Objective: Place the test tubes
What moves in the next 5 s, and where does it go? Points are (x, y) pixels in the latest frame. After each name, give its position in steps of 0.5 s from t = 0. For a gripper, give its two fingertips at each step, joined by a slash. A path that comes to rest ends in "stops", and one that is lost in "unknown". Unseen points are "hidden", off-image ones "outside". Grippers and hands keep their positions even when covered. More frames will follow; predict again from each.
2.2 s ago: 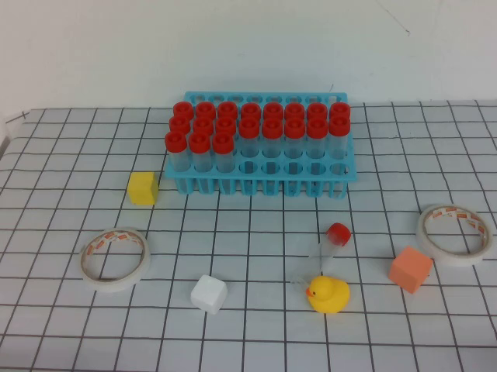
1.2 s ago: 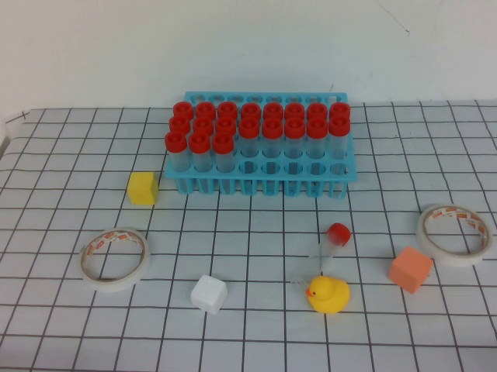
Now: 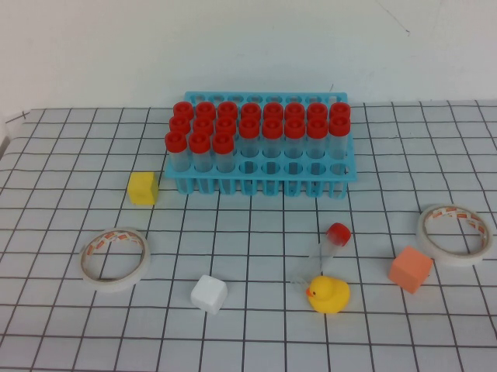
clear test tube with red cap: (322, 256) (322, 256) (322, 256) (322, 256) (322, 256) (322, 256) (314, 253) (302, 250) (299, 252) (297, 255) (277, 217)
right gripper: outside outside outside outside (428, 243)/(427, 231) (345, 242)/(331, 234) (341, 246)/(308, 245) (333, 241)/(300, 241) (321, 248)/(292, 251) (310, 255)/(285, 261) (280, 227)/(262, 218)

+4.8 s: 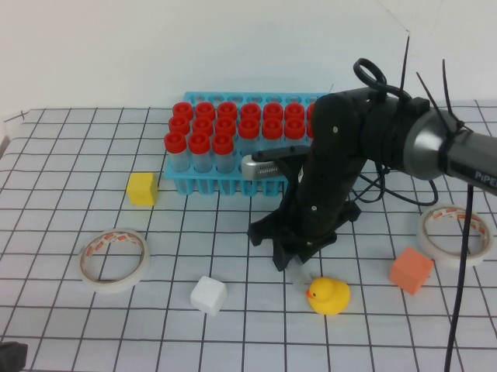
clear test tube with red cap: (295, 257) (227, 154) (145, 129) (102, 198) (74, 215) (55, 230) (49, 238) (43, 230) (46, 181) (124, 129) (158, 128)
left gripper: outside outside outside outside (0, 204)/(46, 208) (2, 203)/(45, 204) (1, 192)/(43, 206) (0, 186)/(36, 195) (15, 144)/(33, 140) (82, 82)/(118, 84) (120, 80)/(157, 86)
right gripper: (304, 260)/(280, 267) (227, 174)/(226, 155) (141, 154)/(164, 131) (90, 214)/(116, 187) (59, 232)/(83, 200) (38, 252)/(58, 215) (33, 265)/(57, 222) (30, 270)/(62, 207) outside outside outside

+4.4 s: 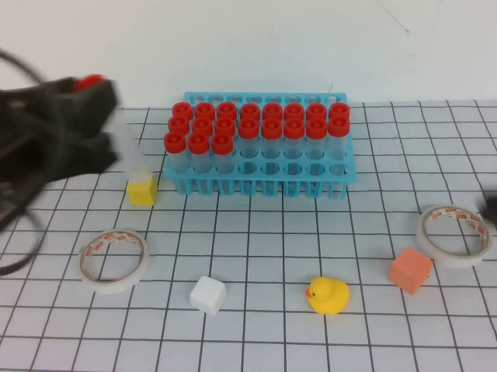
clear test tube with red cap: (117, 129) (151, 128) (184, 127) (228, 121) (250, 113) (250, 122) (248, 145) (248, 150) (248, 163) stops
left gripper: (75, 82)/(110, 84) (113, 80)/(149, 86) (151, 79)/(188, 88) (199, 72)/(235, 83) (220, 81)/(252, 79) (235, 89)/(263, 93) (233, 116)/(260, 118) (234, 124)/(262, 125) (220, 116)/(268, 120) outside outside

